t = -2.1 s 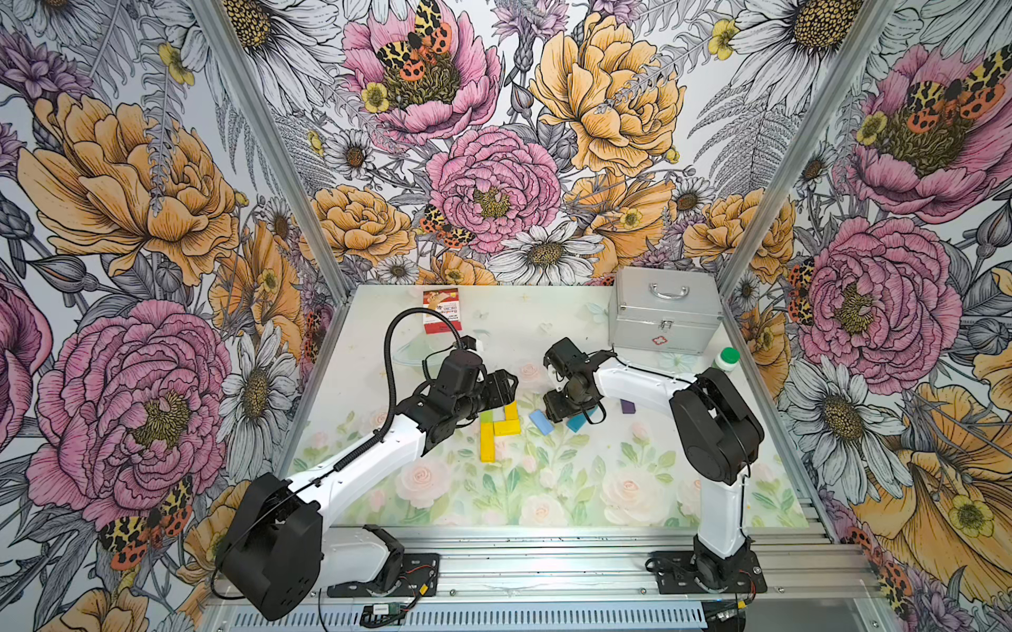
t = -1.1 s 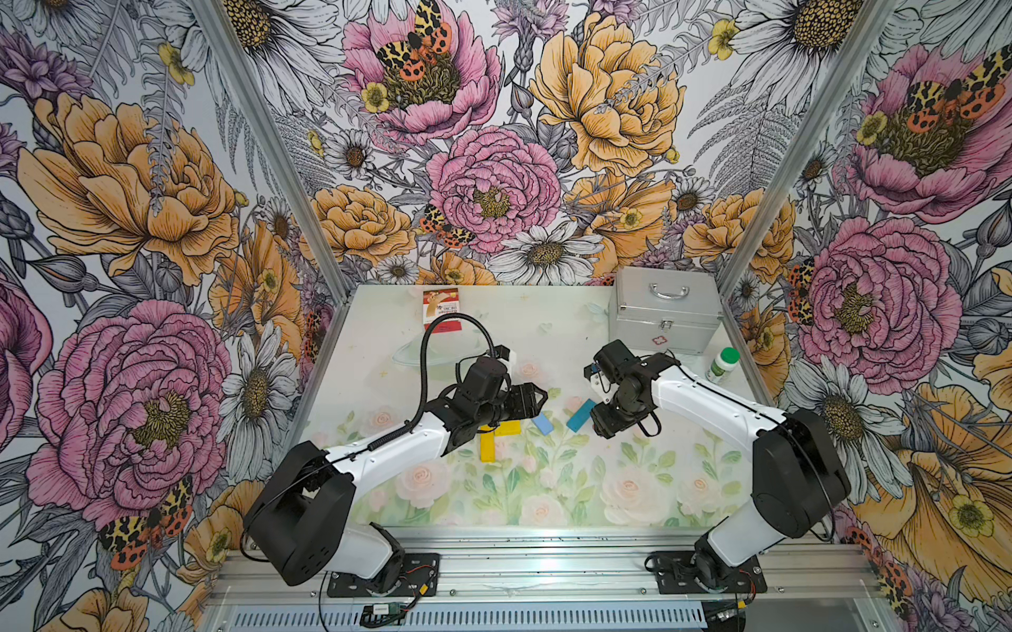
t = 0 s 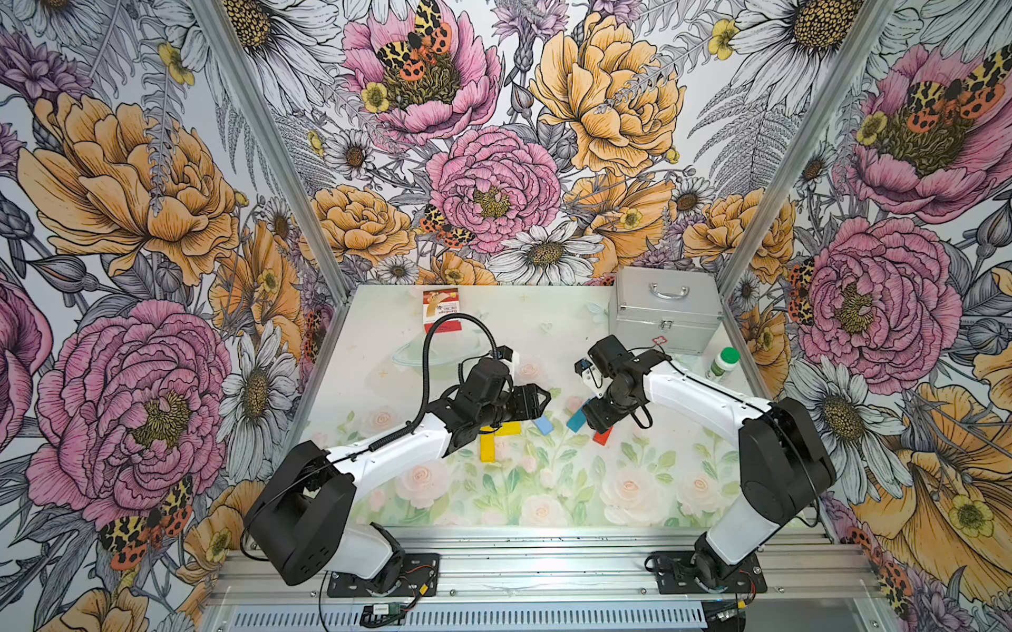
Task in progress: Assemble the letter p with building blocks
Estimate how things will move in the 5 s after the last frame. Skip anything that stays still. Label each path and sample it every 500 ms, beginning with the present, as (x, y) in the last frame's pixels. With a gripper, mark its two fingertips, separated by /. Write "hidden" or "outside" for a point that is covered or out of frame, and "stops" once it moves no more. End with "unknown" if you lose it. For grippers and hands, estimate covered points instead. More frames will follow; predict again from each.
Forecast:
red block: (602, 431) (602, 431) (602, 431) (602, 431) (602, 431) (602, 431) (602, 431) (603, 430) (604, 426) (598, 414) (599, 410)
teal long block: (582, 416) (582, 416) (582, 416) (579, 414) (566, 436) stops
left gripper: (550, 393)/(546, 404) (550, 393)/(546, 404) (547, 393)/(542, 404) (539, 393)/(534, 404) (544, 403)/(539, 414) (571, 414)/(568, 423) (590, 422)/(588, 430) (596, 425)/(594, 433) (598, 422)/(597, 430) (592, 406)/(591, 414) (590, 402)/(588, 410)
right gripper: (587, 420)/(599, 431) (582, 397)/(591, 403) (574, 403)/(584, 409) (566, 411)/(585, 416) (555, 433)/(572, 438) (596, 437)/(606, 444) (618, 437)/(624, 445) (612, 428)/(618, 435) (604, 411)/(610, 419) (602, 401)/(607, 409) (603, 398)/(608, 406)

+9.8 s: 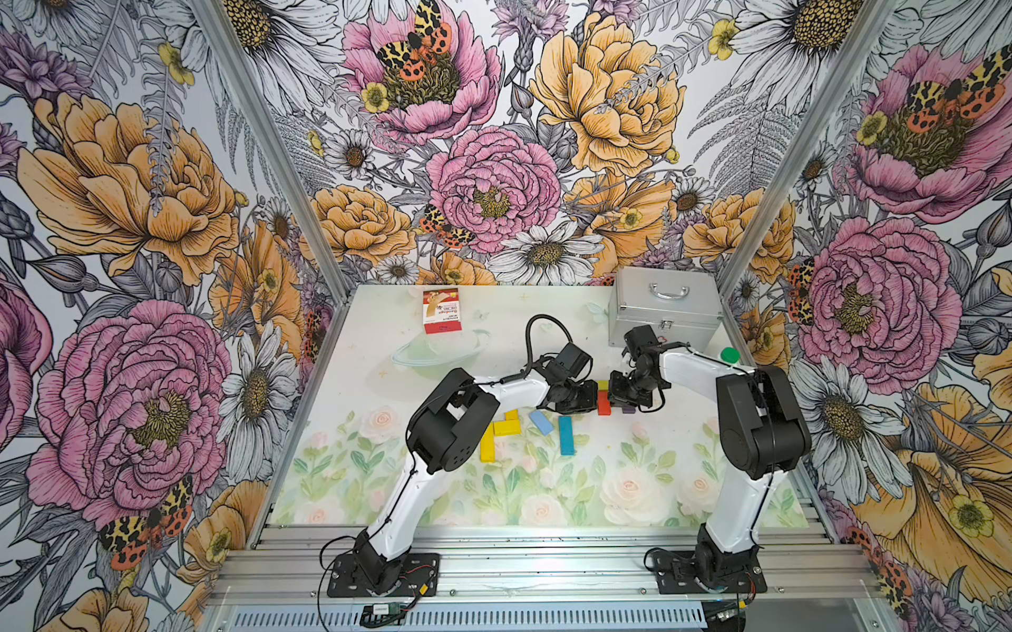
left gripper: (598, 401)/(596, 409) (591, 403)/(590, 411) (593, 406)/(591, 414) (595, 408)/(593, 416) (595, 407)/(594, 415) (596, 405)/(594, 413) (595, 399)/(593, 407) (595, 394)/(593, 402) (595, 393)/(593, 401) (587, 391)/(586, 399) (553, 378)/(549, 388)
right gripper: (609, 398)/(613, 406) (614, 398)/(619, 406) (610, 413)/(615, 421) (604, 416)/(609, 424) (602, 412)/(606, 420) (604, 410)/(609, 417) (630, 400)/(635, 408) (645, 395)/(650, 403) (645, 395)/(650, 403) (642, 393)/(647, 401) (590, 398)/(597, 408)

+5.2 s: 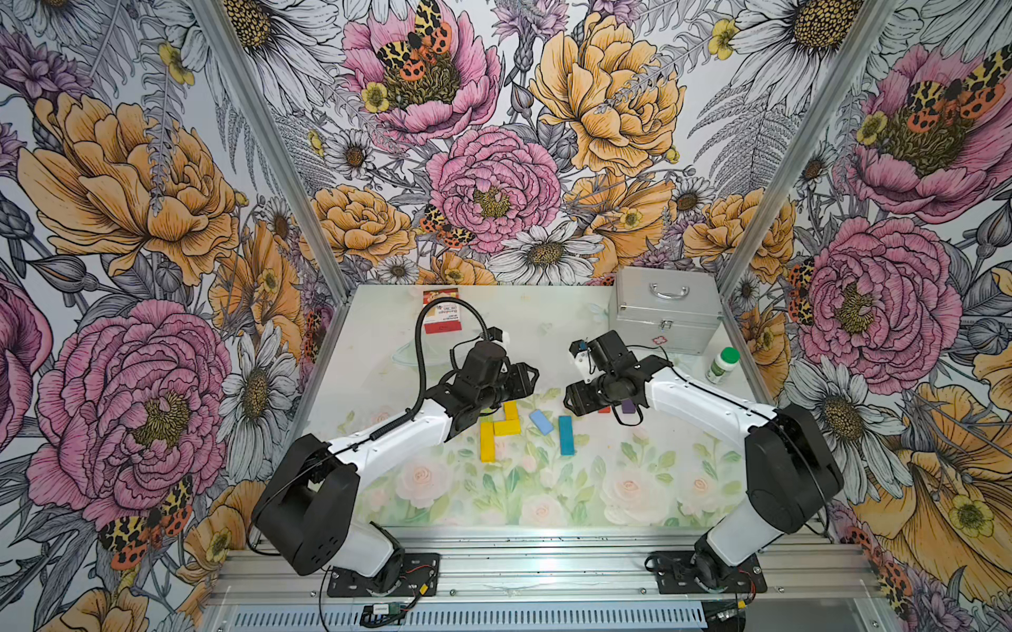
light blue block: (541, 422) hidden hidden hidden hidden hidden (640, 436) (640, 436) (640, 435) (637, 434) (632, 432)
left gripper: (538, 371)/(533, 382) (489, 373)/(484, 384) (489, 378)/(484, 389) (492, 379)/(487, 390) (544, 383)/(540, 393) (574, 382)/(569, 392) (575, 384)/(570, 394) (587, 396)/(583, 405) (599, 407)/(594, 415) stops
right gripper: (564, 401)/(572, 412) (531, 416)/(542, 428) (530, 420)/(543, 432) (534, 408)/(547, 423) (607, 424)/(618, 435) (627, 431)/(641, 441) (630, 420)/(643, 429) (640, 422)/(646, 431) (644, 435)/(649, 443) (639, 435)/(644, 443) (633, 434)/(638, 442)

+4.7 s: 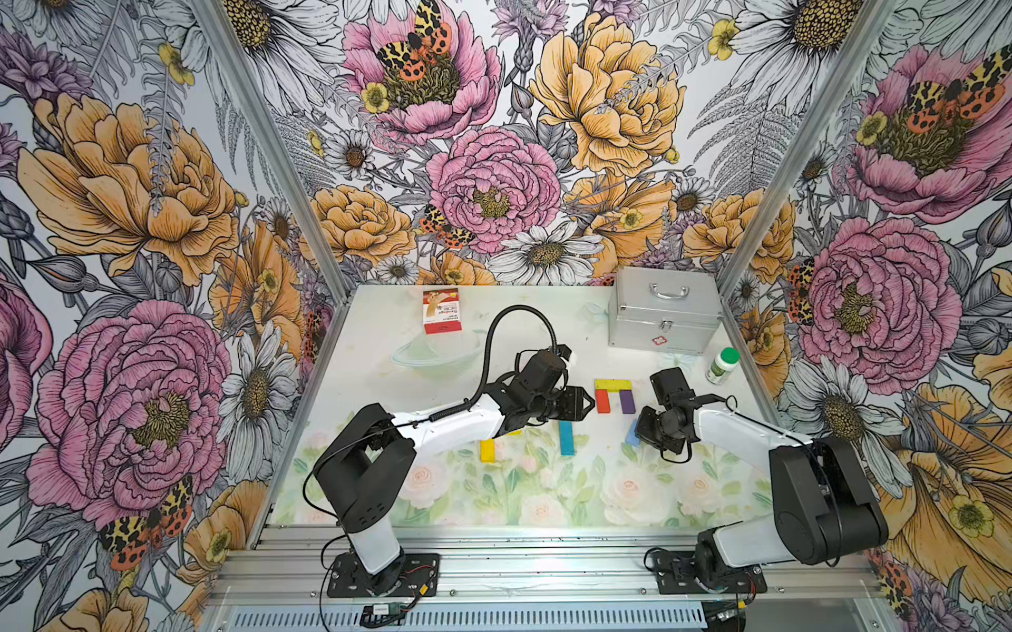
left gripper: (595, 401)/(590, 409) (595, 401)/(590, 409) (593, 400)/(589, 408) (595, 403)/(591, 411) (595, 425)/(591, 433) (599, 435)/(596, 443) (606, 434)/(603, 443) (613, 430)/(610, 437) stops

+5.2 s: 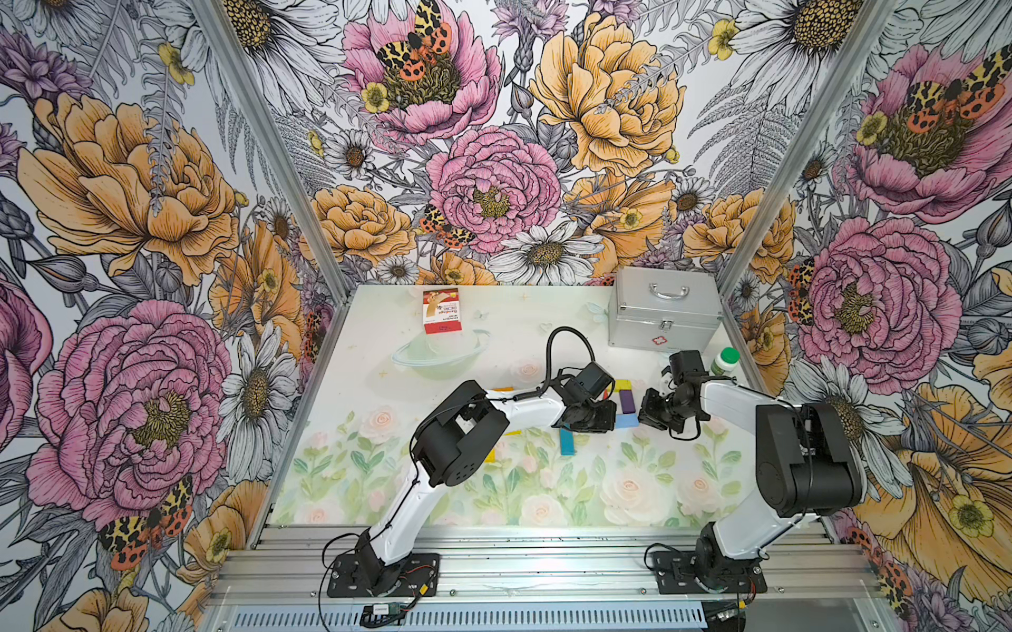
left gripper: (613, 420)/(612, 428) (613, 420)/(612, 428) (613, 419)/(612, 427) (613, 419)/(612, 427) (613, 419)/(612, 427) (613, 419)/(612, 427) (612, 417)/(610, 425) (598, 395)/(595, 406) (584, 392)/(580, 403) stops

